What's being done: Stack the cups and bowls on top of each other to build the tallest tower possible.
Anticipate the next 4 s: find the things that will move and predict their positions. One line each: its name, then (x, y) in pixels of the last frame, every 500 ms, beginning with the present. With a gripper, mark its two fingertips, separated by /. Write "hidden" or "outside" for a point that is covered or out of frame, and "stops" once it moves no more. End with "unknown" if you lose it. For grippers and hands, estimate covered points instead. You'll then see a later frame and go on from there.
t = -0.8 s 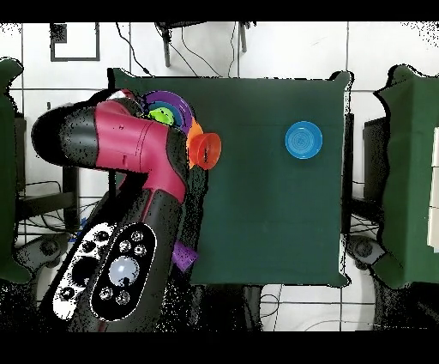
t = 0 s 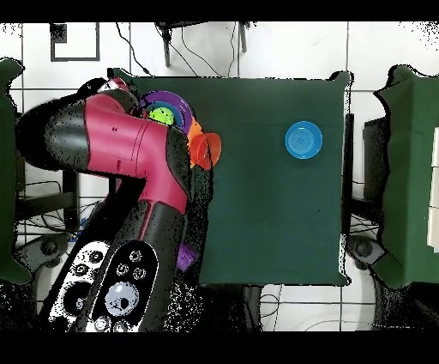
gripper: (135, 87)/(147, 103) (141, 81)/(153, 98) (162, 78)/(172, 96) (178, 82)/(188, 99) (189, 74)/(200, 90) (200, 72)/(211, 88) (214, 94)/(224, 109) (221, 107)/(230, 121) (221, 111)/(230, 125)

